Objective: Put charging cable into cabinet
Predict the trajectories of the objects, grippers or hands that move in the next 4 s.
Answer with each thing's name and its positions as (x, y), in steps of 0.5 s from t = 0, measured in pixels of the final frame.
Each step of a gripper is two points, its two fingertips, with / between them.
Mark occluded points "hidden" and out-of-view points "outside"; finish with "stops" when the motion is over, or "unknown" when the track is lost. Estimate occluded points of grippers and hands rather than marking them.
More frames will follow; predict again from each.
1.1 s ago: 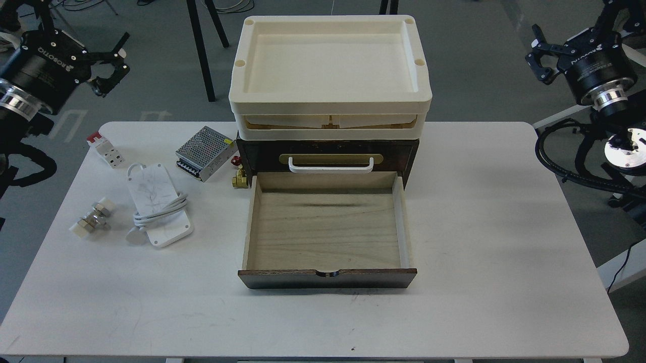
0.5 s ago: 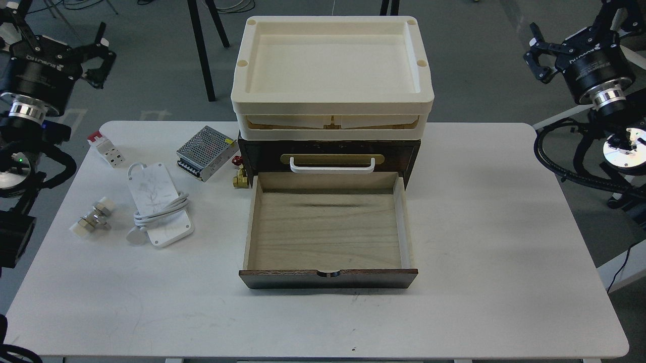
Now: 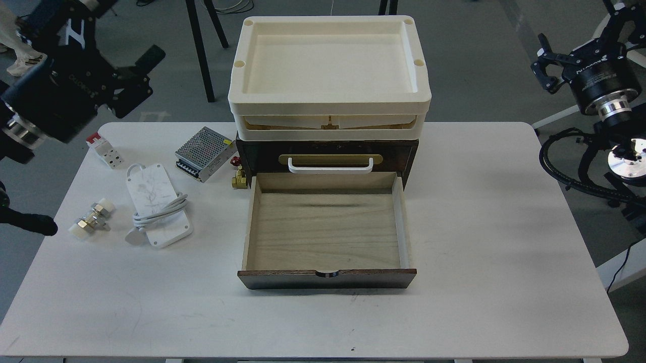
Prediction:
white power strip with coiled cable: (159, 206) (159, 206) (159, 206) (159, 206) (157, 207) (161, 209) (195, 194) (266, 214) (302, 231)
robot's left gripper: (139, 16)/(169, 65) (179, 209)/(148, 194) (178, 215)/(148, 202) (170, 209)/(153, 201) (169, 215)/(153, 205) (172, 214)/(172, 214) (198, 185)/(198, 185) (267, 199)/(267, 199) (287, 208)/(267, 201)
robot's right gripper: (605, 2)/(547, 37) (623, 13)/(564, 46) (627, 26)/(568, 58) (634, 29)/(574, 60) (642, 36)/(582, 66) outside/(591, 69) outside/(594, 71) outside/(602, 71) outside/(602, 77)

